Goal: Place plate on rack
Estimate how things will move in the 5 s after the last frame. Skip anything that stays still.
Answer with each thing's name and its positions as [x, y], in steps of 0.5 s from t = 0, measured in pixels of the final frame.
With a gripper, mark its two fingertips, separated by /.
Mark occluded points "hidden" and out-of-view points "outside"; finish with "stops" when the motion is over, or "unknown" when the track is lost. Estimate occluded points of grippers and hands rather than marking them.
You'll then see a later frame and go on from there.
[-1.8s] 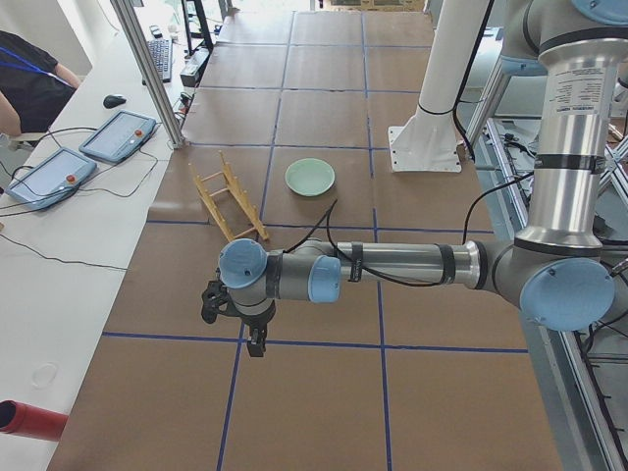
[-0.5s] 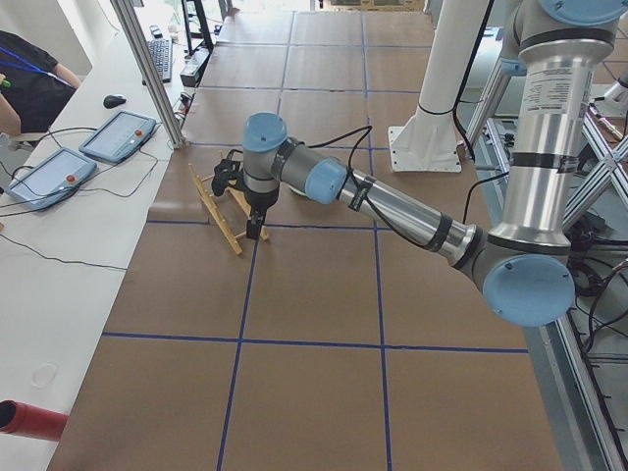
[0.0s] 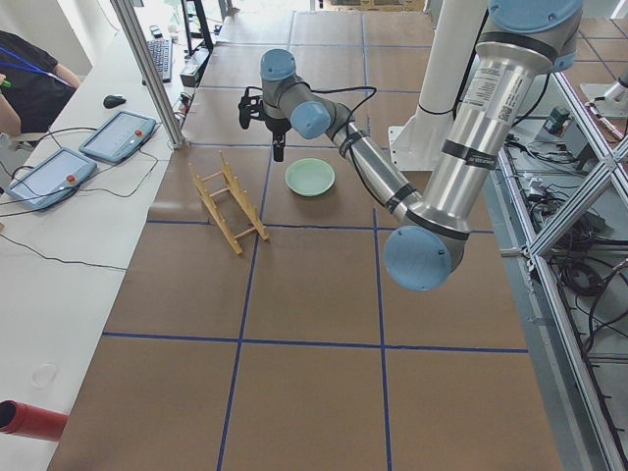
light green plate: [310, 177] [310, 177] [310, 177] [310, 177] [310, 177] [310, 176] [311, 174] [291, 147] [268, 120] [246, 94] [234, 106]
robot's left gripper: [279, 162]/[280, 138] [297, 141]/[296, 122] [313, 155]/[312, 140] [315, 168]/[315, 154] [314, 170]/[314, 158] [314, 168]/[314, 162] [310, 158]/[310, 157] [292, 120]/[292, 120] [262, 69]/[262, 68] [249, 64]/[249, 63] [246, 83]/[246, 82]

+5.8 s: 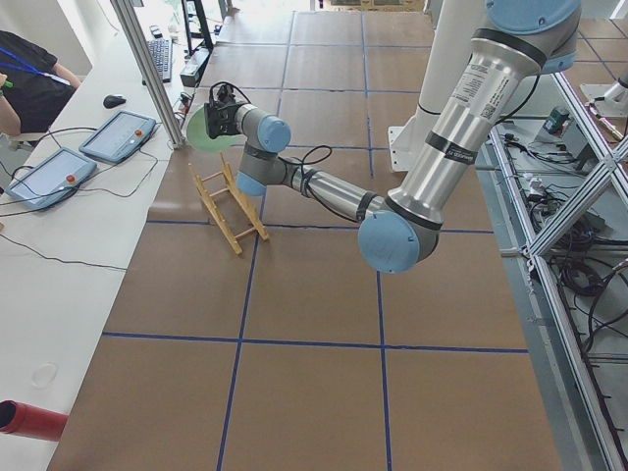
light green plate: [213, 127] [211, 132] [208, 137] [205, 143] [206, 149] [208, 154] [210, 160] stops
robot's left gripper: [216, 102]/[216, 101] [214, 109]/[214, 108] [210, 115]/[210, 115] [207, 120]/[207, 119] [203, 126]/[203, 125] [206, 133]/[206, 132] [208, 138]/[208, 137] [208, 144]/[207, 137] [210, 159]/[205, 132] [197, 170]/[199, 141] [203, 179]/[211, 153]

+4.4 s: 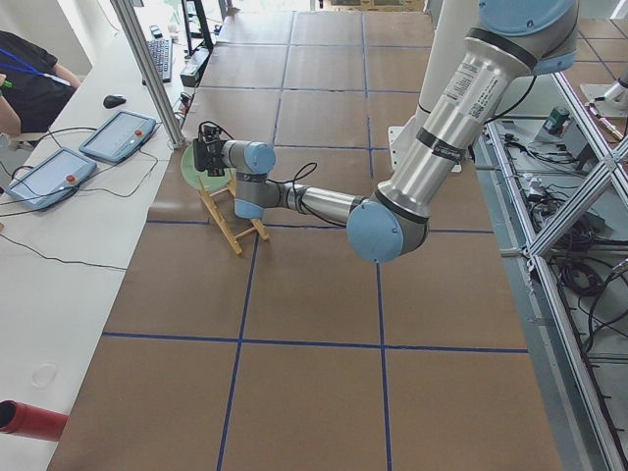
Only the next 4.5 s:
robot's left gripper: [200, 167]/[200, 139] [199, 176]/[205, 149] [208, 188]/[221, 166] [214, 235]/[232, 216] [239, 287]/[251, 260] [249, 323]/[255, 291] [267, 356]/[268, 320] [278, 364]/[279, 328] [275, 356]/[280, 320] [274, 352]/[281, 316]

